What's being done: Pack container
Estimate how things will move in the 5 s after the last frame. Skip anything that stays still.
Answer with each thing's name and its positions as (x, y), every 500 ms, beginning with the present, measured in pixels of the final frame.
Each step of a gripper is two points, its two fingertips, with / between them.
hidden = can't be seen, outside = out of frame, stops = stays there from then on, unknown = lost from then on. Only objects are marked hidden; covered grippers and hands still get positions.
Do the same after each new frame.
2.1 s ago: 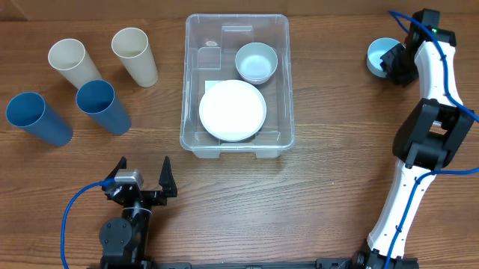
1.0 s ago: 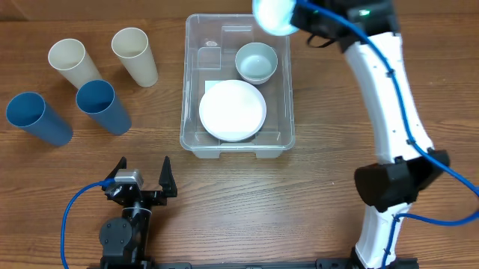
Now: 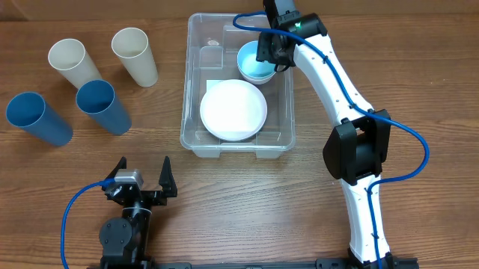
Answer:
blue cup: (103, 107) (103, 107) (103, 107) (103, 107) (103, 107) (103, 107) (106, 117) (177, 4) hidden hidden hidden
robot's left gripper: (127, 159)/(166, 158) (127, 159)/(166, 158) (126, 159)/(166, 157) (126, 144)/(170, 149) (106, 72)/(154, 74) (101, 97)/(136, 90) (121, 107)/(121, 107) (179, 28)/(180, 28) (228, 34)/(228, 34) (223, 39)/(223, 39) (221, 46)/(221, 46)
robot's right gripper: (262, 59)/(281, 61) (313, 8)/(352, 25) (430, 11)/(461, 46) (435, 12)/(465, 47) stops

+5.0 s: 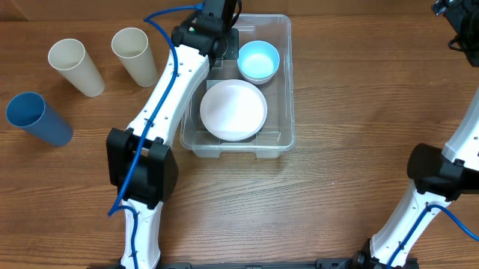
blue cup: (38, 118) (38, 118) (38, 118) (38, 118) (39, 118) (45, 116) hidden hidden hidden hidden (204, 17)
robot's left gripper: (220, 44)/(220, 44) (208, 26)/(227, 25) (172, 20)/(208, 19) (49, 89)/(96, 70) (40, 99)/(79, 83) (76, 109)/(77, 109) outside outside (208, 11)/(209, 11) (205, 14)/(208, 14) (204, 6)/(208, 7)

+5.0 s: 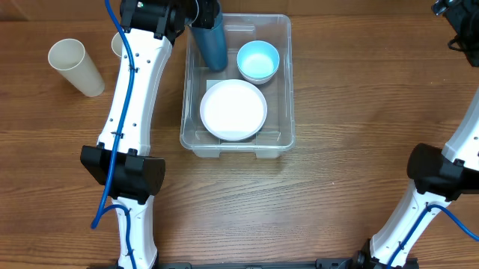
blue cup: (204, 17) (210, 28) (213, 31) (211, 29) (209, 27) stops
cream cup: (135, 57) (135, 57) (135, 57) (135, 57) (135, 57) (135, 57) (135, 57) (135, 57) (134, 58) (129, 61) (189, 16)
robot's left gripper: (204, 6)/(208, 7) (250, 34)/(251, 35) (247, 64)/(247, 64) (227, 55)/(227, 55) (223, 54)/(223, 54) (207, 51)/(207, 51) (238, 61)/(241, 64) (112, 24)/(140, 27) (131, 46)/(150, 47) (146, 57)/(146, 57) (197, 25)/(197, 25)

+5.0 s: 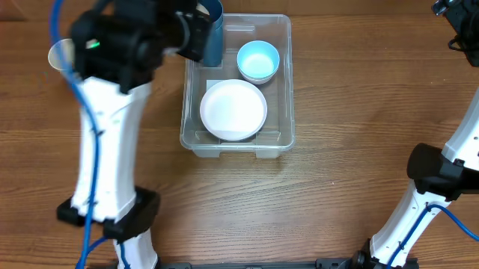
cream cup: (189, 16) (211, 56) stops
cream cup: (76, 67) (76, 67) hidden hidden (76, 67) (76, 73) (161, 4) hidden (211, 50) stops
robot's left gripper: (197, 25)/(197, 25) (224, 59)/(224, 59) (210, 59)/(225, 66) (201, 44)/(218, 51) (58, 35)/(94, 29) (91, 64)/(91, 64) (157, 15)/(157, 15) (219, 38)/(219, 38) (206, 36)/(224, 45) (166, 31)/(213, 45) (107, 52)/(174, 70)

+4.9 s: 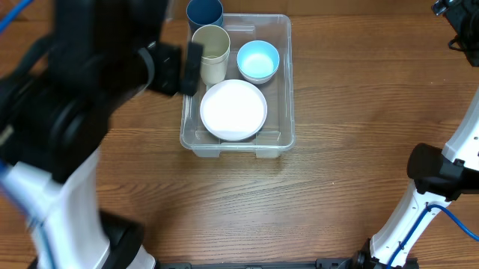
robot's left gripper: (147, 37)/(204, 51) (48, 106)/(121, 115) (117, 142)/(166, 152) (134, 156)/(174, 161) stops
robot's right gripper: (435, 12)/(465, 47) (435, 12)/(465, 47) (435, 12)/(465, 47) (435, 12)/(465, 47) (435, 12)/(465, 47) (420, 6)/(452, 40) (367, 42)/(408, 61) (339, 136)/(383, 129) (320, 156)/(358, 146) (318, 159)/(358, 145) (322, 158)/(362, 144)

